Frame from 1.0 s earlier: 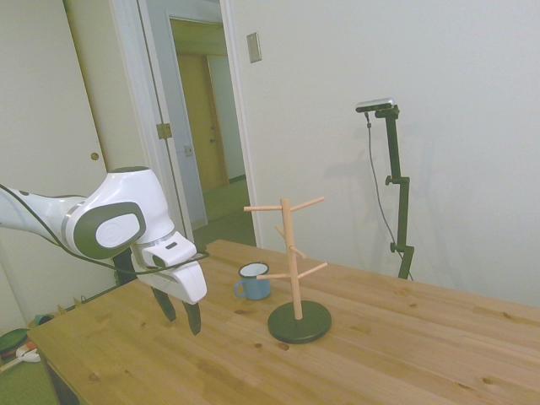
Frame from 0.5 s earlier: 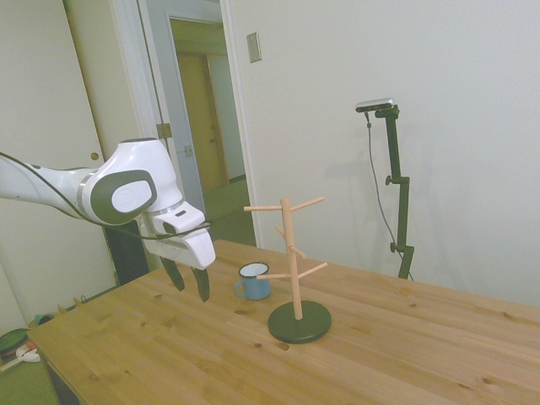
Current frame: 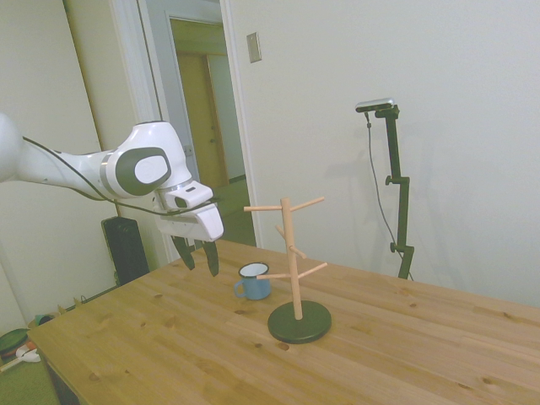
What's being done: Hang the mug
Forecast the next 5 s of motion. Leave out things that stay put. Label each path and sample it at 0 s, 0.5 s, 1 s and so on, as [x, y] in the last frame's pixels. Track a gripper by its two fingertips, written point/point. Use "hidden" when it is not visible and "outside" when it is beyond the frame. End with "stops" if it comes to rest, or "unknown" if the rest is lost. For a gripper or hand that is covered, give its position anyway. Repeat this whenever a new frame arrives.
blue enamel mug: [254, 281] [254, 281] [254, 281] [254, 281] [254, 281] [254, 281] [254, 281] [254, 281] [254, 281] [254, 278] [254, 268]
gripper: [215, 273]/[194, 268] [228, 251]/[207, 247] [235, 242]/[215, 239] [238, 256]/[220, 253] [245, 265]/[226, 261] [251, 269]/[232, 265] [253, 272]/[234, 268] [252, 273]/[236, 270] [250, 275]/[240, 273] [248, 275]/[244, 274] [253, 266]/[253, 266]

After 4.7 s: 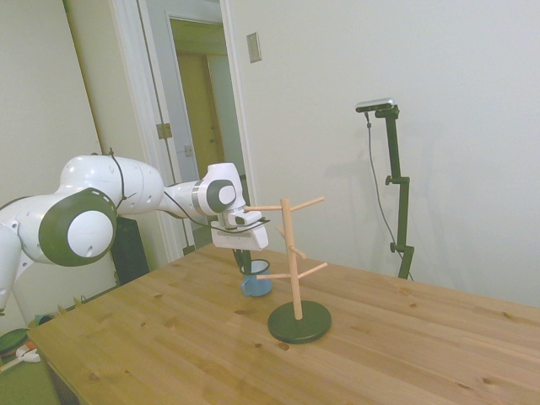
blue enamel mug: [256, 278] [253, 262] [251, 246] [249, 232] [265, 226] [273, 218] [287, 216] [297, 215] [298, 219] [299, 229] [292, 245]
gripper: [247, 273]/[247, 273] [253, 260]/[253, 260] [240, 241]/[240, 241] [244, 228]/[244, 228] [253, 221]/[253, 221] [268, 219]/[268, 219] [278, 215]/[278, 215] [286, 211]/[286, 211] [286, 215]/[286, 215] [288, 224]/[288, 224] [287, 228]/[283, 227]

